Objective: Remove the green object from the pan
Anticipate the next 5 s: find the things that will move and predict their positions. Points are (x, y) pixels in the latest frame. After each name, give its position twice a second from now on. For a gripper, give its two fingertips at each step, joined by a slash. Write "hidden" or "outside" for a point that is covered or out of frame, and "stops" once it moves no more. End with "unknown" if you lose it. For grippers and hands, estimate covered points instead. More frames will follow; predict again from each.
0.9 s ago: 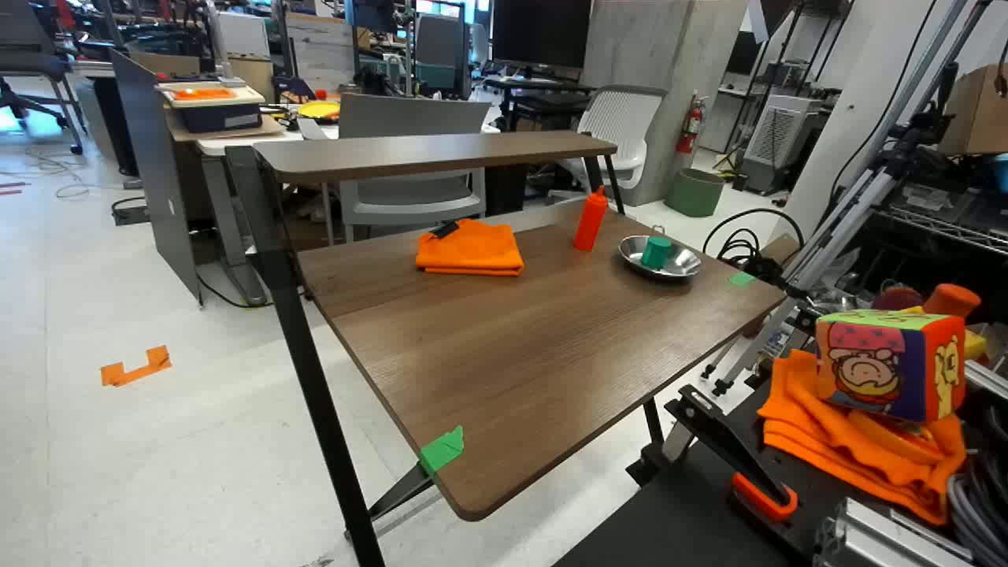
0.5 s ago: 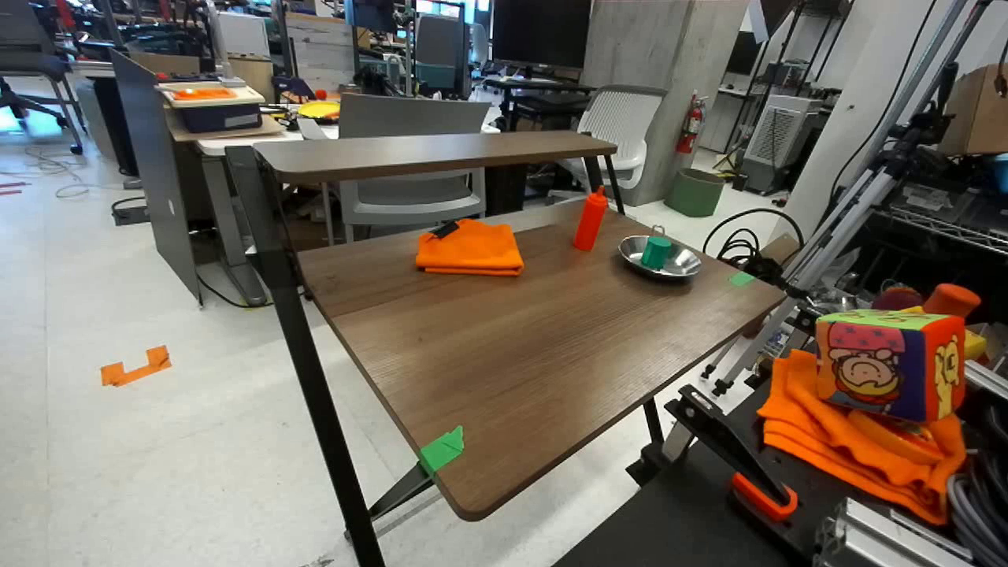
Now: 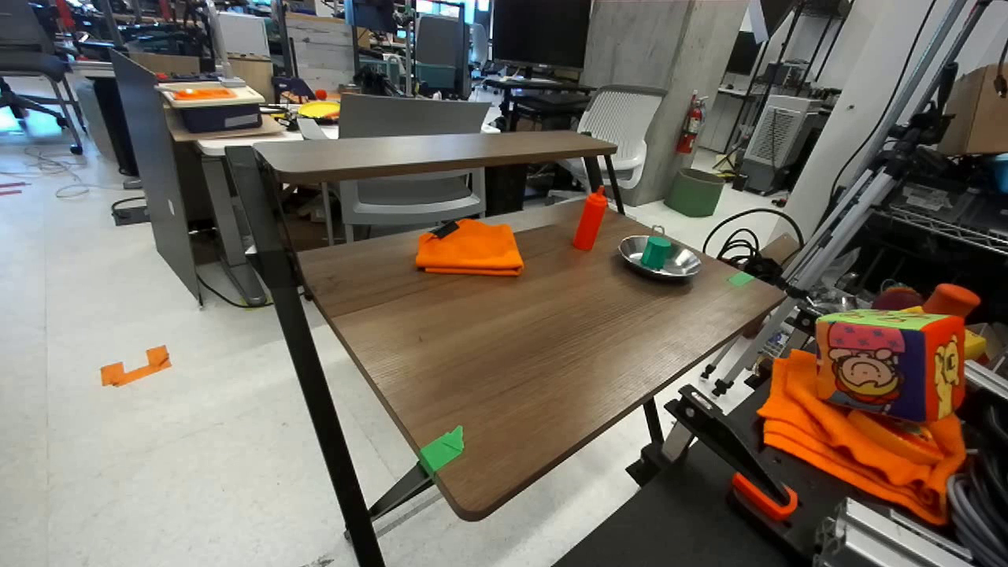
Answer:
green block: (657, 252) (657, 252) (657, 252) (657, 252) (657, 252) (657, 252) (659, 246) (660, 240) (661, 239) (658, 251) (659, 279)
gripper: outside (938, 22)/outside (769, 120)/(712, 89) (706, 190)/(654, 173) (701, 228)/(652, 225) (694, 238)/(648, 241) (681, 243)/(639, 248) (666, 249)/(644, 252) (677, 222)/(654, 225) (671, 221)/(647, 224) (671, 277)/(648, 285)

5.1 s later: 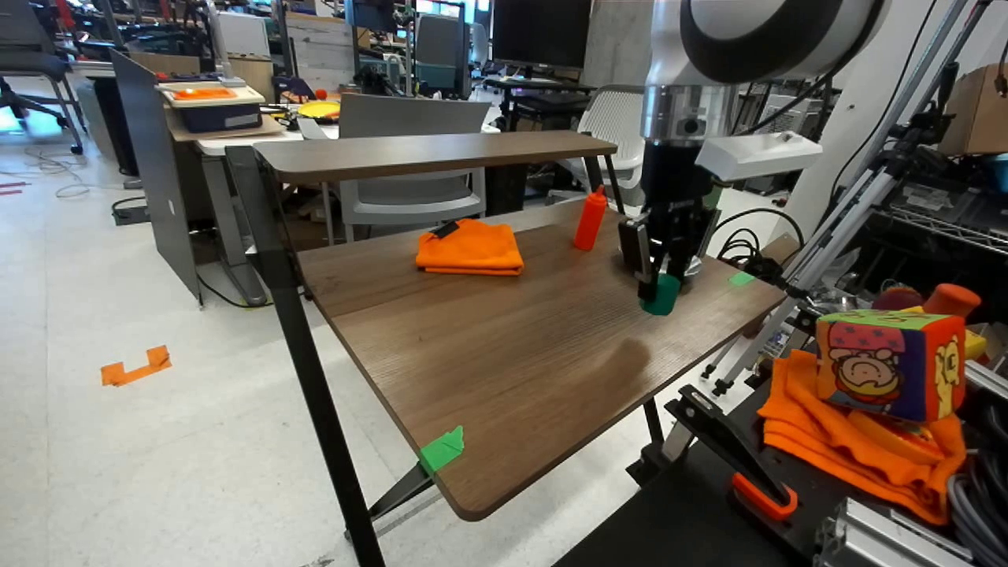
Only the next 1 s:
green block: (660, 293) (658, 317) (658, 317)
gripper: (670, 289)/(648, 298) (668, 312)/(647, 322) (689, 288)/(648, 305)

